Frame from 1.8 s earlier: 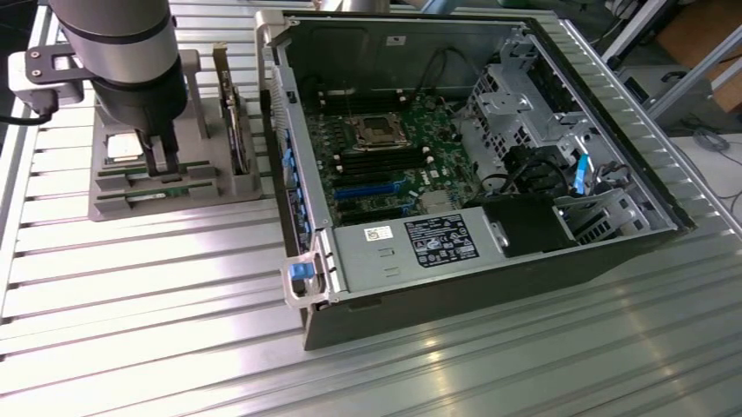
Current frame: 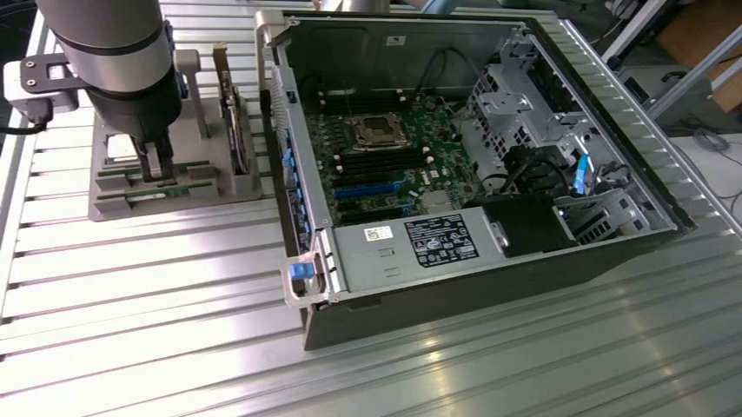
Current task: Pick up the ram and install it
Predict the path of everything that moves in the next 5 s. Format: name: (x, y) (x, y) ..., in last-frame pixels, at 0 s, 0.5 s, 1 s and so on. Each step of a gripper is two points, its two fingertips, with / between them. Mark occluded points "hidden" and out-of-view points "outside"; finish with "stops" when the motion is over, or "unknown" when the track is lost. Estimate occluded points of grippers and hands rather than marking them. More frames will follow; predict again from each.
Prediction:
gripper: (165, 165)/(168, 182) (159, 166)/(162, 184) (156, 168)/(159, 185) (156, 169)/(158, 187) (155, 172)/(157, 189) (155, 174)/(158, 192) (155, 176)/(158, 193) (156, 180)/(158, 197) (156, 182)/(159, 200) stops

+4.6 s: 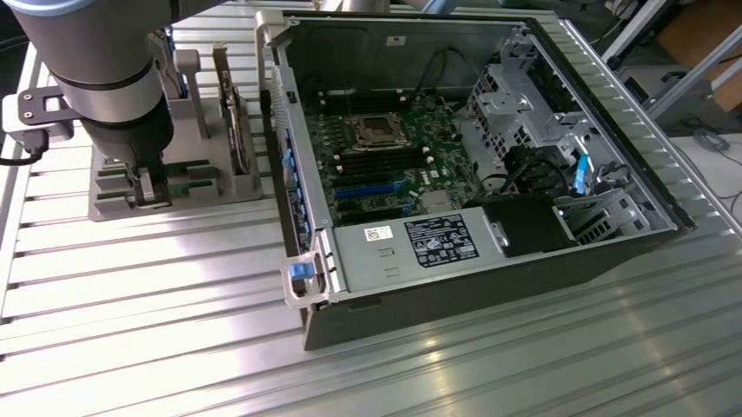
gripper: (158, 185)/(161, 202) (158, 186)/(161, 203) (159, 185)/(161, 203) (159, 182)/(162, 199) (160, 182)/(162, 199) (160, 184)/(162, 197) (161, 189)/(161, 192) (161, 189)/(161, 192) (159, 186)/(160, 189) (157, 181)/(158, 184) (156, 178)/(156, 181)

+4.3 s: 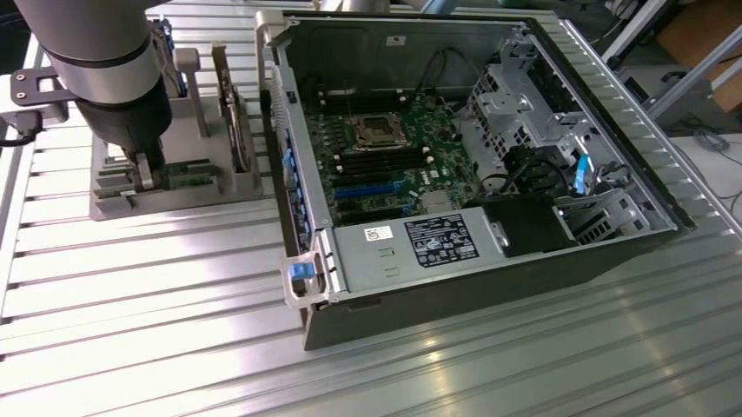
green RAM stick: (152, 185) (151, 183) (150, 181) (149, 179) (148, 177) (147, 175) (146, 174) stops
gripper: (158, 183)/(159, 186) (156, 180)/(157, 182) (154, 175)/(155, 178) (153, 172)/(153, 174) (152, 170)/(153, 173) (152, 169)/(152, 172) stops

